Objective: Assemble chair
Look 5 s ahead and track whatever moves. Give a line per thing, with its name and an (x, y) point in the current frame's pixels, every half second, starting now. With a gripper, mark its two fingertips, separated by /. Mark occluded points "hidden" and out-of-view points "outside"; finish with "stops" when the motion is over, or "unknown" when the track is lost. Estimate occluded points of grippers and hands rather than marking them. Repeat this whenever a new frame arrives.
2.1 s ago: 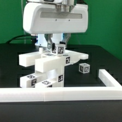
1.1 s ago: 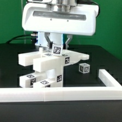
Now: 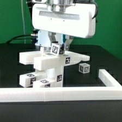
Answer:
white cube nut with markers: (58, 50) (57, 50) (57, 50) (56, 50) (56, 50) (57, 50) (57, 50) (56, 50) (56, 51) stops
gripper: (56, 47)/(63, 49) (53, 48)/(66, 51) (49, 49)/(70, 51) (47, 49)/(69, 50) (45, 49)/(64, 48) (51, 49)/(59, 48) (51, 49)/(59, 49) (50, 49)/(60, 49) (51, 48)/(60, 50) (51, 48)/(61, 50) (46, 48)/(68, 50)

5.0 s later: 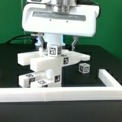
gripper: (46, 48)/(68, 50) (41, 48)/(61, 47) (46, 47)/(61, 45) (49, 48)/(59, 46) (51, 48)/(57, 47) (49, 48)/(58, 47) (49, 47)/(59, 48) (50, 47)/(60, 48) (52, 47)/(60, 49) (54, 47)/(61, 49) (47, 48)/(66, 51)

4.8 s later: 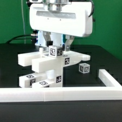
gripper: (50, 47)/(64, 50) (46, 48)/(67, 51) (45, 49)/(67, 50) (46, 49)/(65, 48) (49, 50)/(64, 48) (52, 49)/(60, 49) (52, 49)/(61, 49) (52, 49)/(62, 49) (51, 49)/(60, 50) (52, 49)/(60, 50) (53, 49)/(59, 50)

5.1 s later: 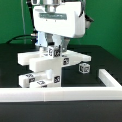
gripper: (53, 49)/(59, 50) (46, 49)/(64, 51) (43, 49)/(66, 50) (43, 50)/(64, 49) (47, 50)/(58, 49) (48, 50)/(57, 49) (48, 50)/(58, 50) (49, 49)/(58, 50) (50, 49)/(59, 50) (52, 49)/(58, 50) (54, 49)/(58, 51)

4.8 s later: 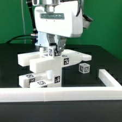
white cube nut with markers: (55, 52) (56, 52) (56, 52) (57, 52) (57, 52) (57, 52) (57, 52) (56, 52) (56, 52) (57, 52) (58, 53)
white chair assembly: (51, 68) (51, 68) (52, 68) (52, 68) (52, 68) (52, 68) (52, 68) (52, 68) (52, 68) (54, 67) (56, 67)
gripper: (53, 49)/(58, 50) (56, 49)/(59, 51) (56, 48)/(61, 51) (52, 48)/(65, 51) (46, 50)/(67, 51) (45, 50)/(68, 50) (47, 50)/(65, 50) (51, 50)/(61, 50) (52, 50)/(61, 51) (53, 50)/(61, 51) (55, 50)/(60, 51)

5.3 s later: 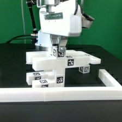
gripper: (56, 50)/(60, 51) (57, 49)/(60, 52) (61, 47)/(68, 49) (64, 47)/(75, 49) (66, 44)/(82, 45) (68, 43)/(85, 44) (67, 40)/(86, 39) (75, 40)/(93, 39) (75, 41)/(92, 40) (78, 46)/(96, 45) (77, 51)/(94, 50)

